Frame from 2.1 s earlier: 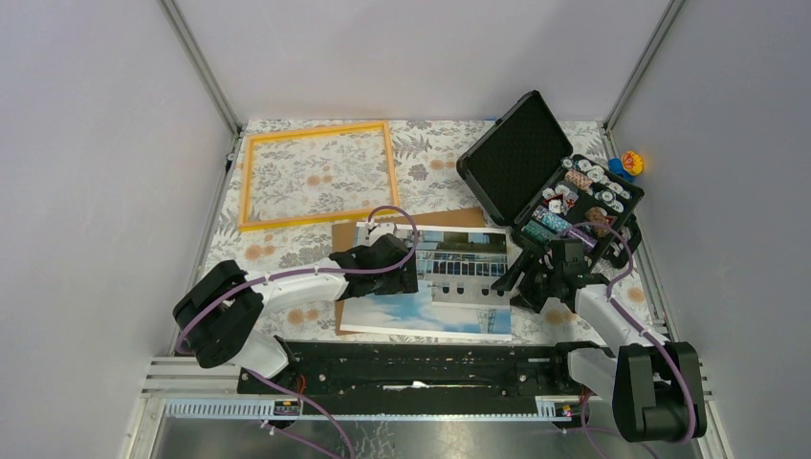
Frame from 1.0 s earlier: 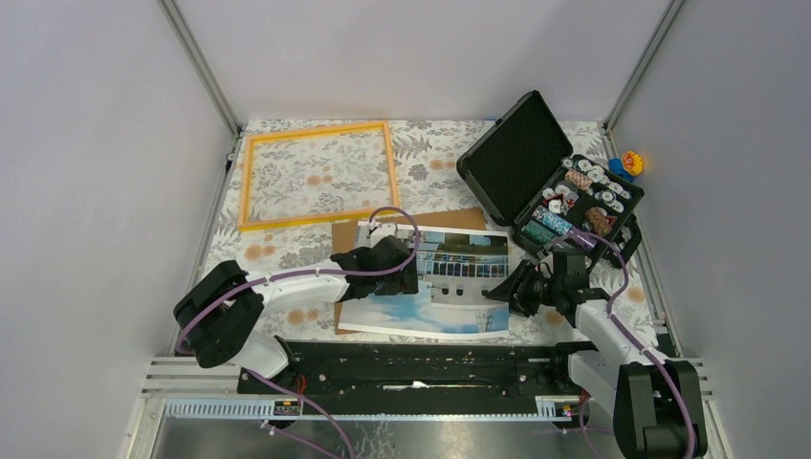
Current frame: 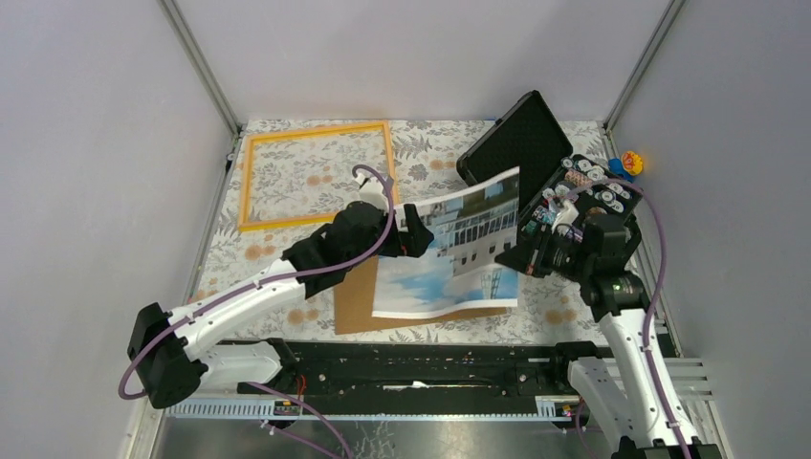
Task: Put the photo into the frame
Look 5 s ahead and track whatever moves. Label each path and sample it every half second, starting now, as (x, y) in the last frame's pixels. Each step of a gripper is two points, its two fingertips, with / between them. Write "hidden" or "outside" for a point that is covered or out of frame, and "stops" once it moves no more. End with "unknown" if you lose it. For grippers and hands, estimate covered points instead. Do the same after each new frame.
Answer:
printed photo of a building: (450, 251) (456, 217) (434, 198) (423, 188) (421, 185) (421, 185) (394, 173) (336, 153) (300, 173) (315, 184) (318, 175)
robot's left gripper: (399, 232)/(432, 235) (376, 177)/(413, 176) (363, 178)/(395, 193) (372, 188)/(406, 212) (372, 185)/(395, 201) (383, 185)/(386, 186) (366, 182)/(366, 182) (301, 159)/(301, 159) (278, 190)/(278, 190) (292, 198)/(292, 198) (298, 193)/(298, 193)
robot's right gripper: (496, 258)/(496, 258) (501, 183)/(501, 183) (441, 150)/(441, 150) (424, 134)/(424, 134) (421, 130)/(421, 130) (420, 128)/(421, 129) (431, 107)/(446, 126) (458, 132)/(477, 141) (437, 155)/(455, 162) (438, 166)/(457, 174) (441, 172)/(460, 180)

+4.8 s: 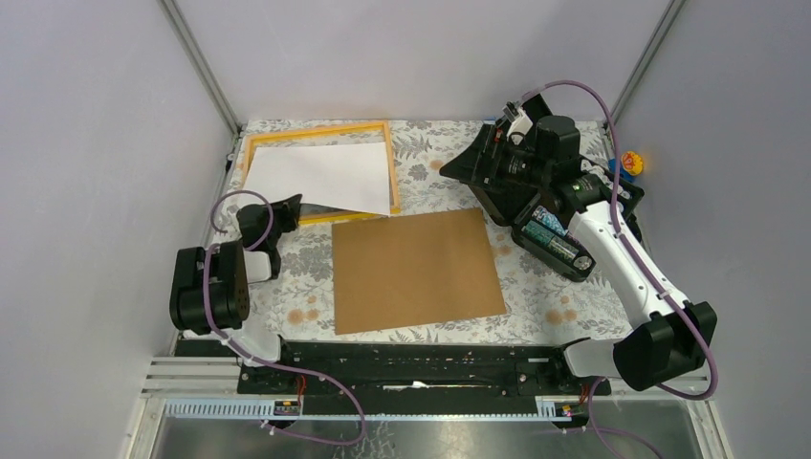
robot's left gripper: (298, 195)/(298, 195) (300, 193)/(300, 193) (304, 189)/(304, 189) (306, 186)/(306, 186) (314, 199)/(308, 173) (316, 194)/(317, 162) (313, 205)/(318, 173) (298, 203)/(315, 174) (355, 239)/(389, 234) (340, 261)/(375, 254) (320, 284)/(350, 267)
robot's right gripper: (441, 171)/(459, 178) (441, 174)/(461, 182) (442, 176)/(462, 184) (442, 178)/(463, 186) (442, 181)/(463, 189) (443, 188)/(463, 196) (444, 186)/(464, 194) (444, 198)/(465, 205) (441, 249)/(466, 252) (470, 270)/(500, 278) (477, 271)/(507, 281)

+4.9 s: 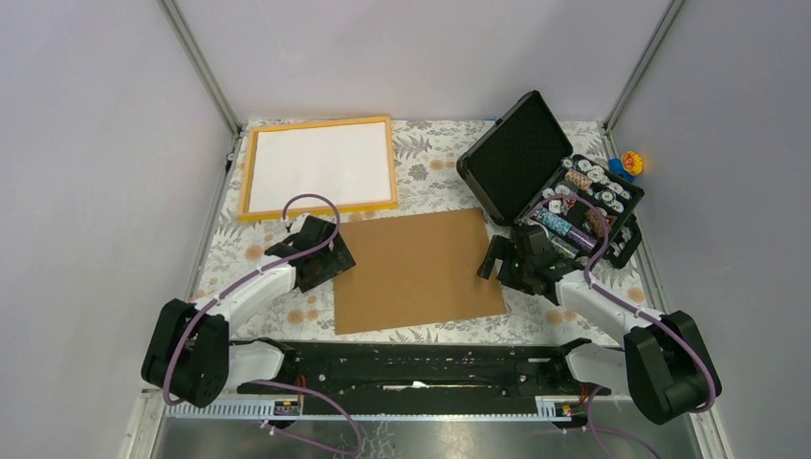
brown backing board: (414, 270) (417, 270) (421, 258) (424, 242) (421, 237) (421, 234) (421, 232) (418, 230) (417, 230) (415, 228) (409, 213)
robot's left gripper: (318, 281)/(349, 264) (334, 283)/(363, 265) (341, 263)/(368, 247) (368, 228)/(385, 214) (373, 230)/(385, 220) (376, 226)/(377, 226) (375, 224)/(375, 224) (372, 223)/(373, 223) (372, 222)/(372, 222) (370, 222)/(371, 221) (343, 199)/(372, 183)
robot's right gripper: (479, 272)/(509, 282) (471, 267)/(498, 277) (476, 266)/(504, 276) (474, 267)/(502, 276) (467, 267)/(493, 276) (473, 265)/(502, 272) (420, 275)/(450, 253) (401, 305)/(424, 277) (409, 287)/(426, 271) (411, 273)/(415, 270) (420, 254)/(420, 254)

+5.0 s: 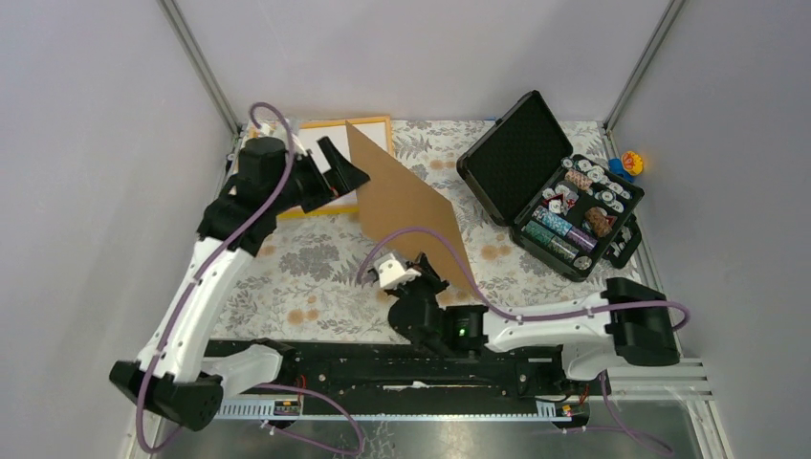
printed photo of a building: (319, 166) (319, 166) (319, 166) (319, 166) (319, 166) (321, 175) (334, 204) stops
yellow wooden picture frame: (318, 167) (318, 167) (318, 167) (318, 167) (318, 167) (319, 176) (334, 204) stops
brown backing board: (408, 212) (408, 181) (415, 181) (431, 177) (443, 176) (435, 185) (452, 163) (387, 175) (356, 179) (341, 185) (338, 192)
robot's left gripper: (338, 191)/(367, 175) (275, 180)/(309, 160) (291, 217)/(321, 198) (305, 207)/(334, 191) (314, 199)/(340, 184) (318, 212)/(342, 194) (345, 241)/(370, 222) (311, 186)/(343, 172) (283, 169)/(322, 159) (276, 173)/(317, 165) (273, 173)/(315, 165)
robot's right gripper: (421, 251)/(421, 251) (437, 228)/(437, 228) (444, 222)/(444, 222) (455, 220)/(455, 220) (471, 221)/(471, 221) (461, 225)/(461, 225) (468, 196)/(468, 196) (414, 193)/(414, 193) (371, 193)/(371, 193) (358, 195)/(358, 195) (356, 201)/(356, 201)

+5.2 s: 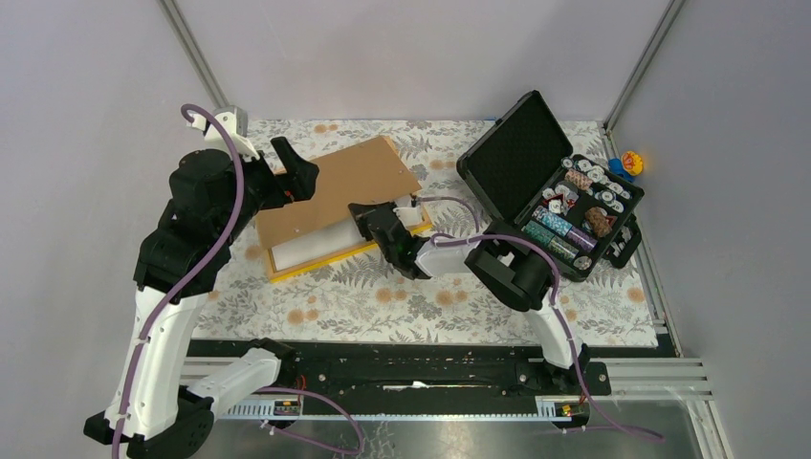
robot's left gripper: (274, 173)/(316, 166) (274, 174)/(316, 167) (275, 174)/(318, 167) (277, 174)/(319, 168) (278, 174)/(320, 168) (277, 174)/(320, 169) (275, 175)/(318, 170) (275, 177)/(317, 172) (274, 177)/(317, 172) (277, 176)/(319, 170) (288, 192)/(329, 185)
robot's right gripper: (352, 204)/(352, 204) (351, 205)/(351, 205) (353, 206)/(353, 206) (357, 206)/(357, 206) (360, 212)/(360, 212) (356, 212)/(356, 212) (347, 208)/(349, 216) (332, 217)/(349, 240) (325, 208)/(348, 228) (326, 217)/(353, 233) (353, 242)/(383, 246)

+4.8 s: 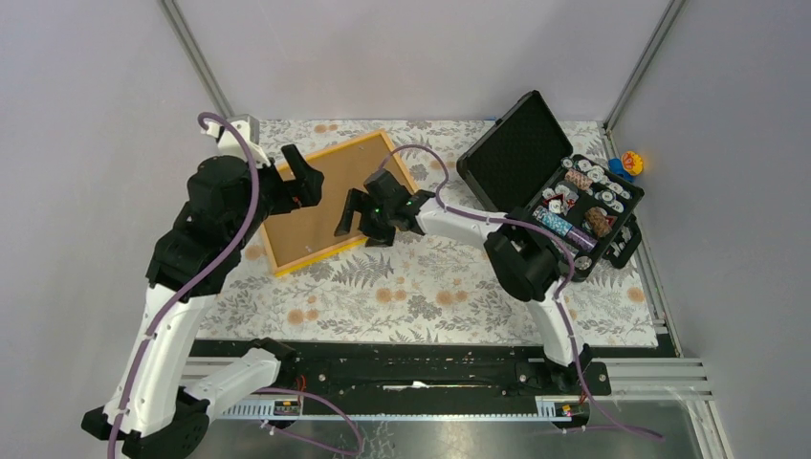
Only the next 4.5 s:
yellow wooden picture frame: (333, 200) (333, 200) (334, 201) (339, 206) (342, 221) (346, 240) stops
brown backing board: (333, 200) (333, 200) (334, 201) (339, 206) (342, 221) (346, 240) stops
robot's left gripper: (279, 180)/(321, 173) (310, 217)/(345, 206) (335, 240)/(364, 228) (346, 248)/(374, 235) (380, 257)/(408, 246) (403, 251)/(430, 242) (349, 187)/(383, 182) (315, 191)/(353, 186) stops
robot's right gripper: (337, 233)/(366, 243) (414, 247)/(443, 250) (420, 246)/(446, 253) (401, 226)/(426, 239) (391, 214)/(416, 224) (394, 207)/(421, 211) (398, 211)/(424, 215) (397, 214)/(419, 216) (403, 215)/(417, 216) (407, 218)/(417, 216)

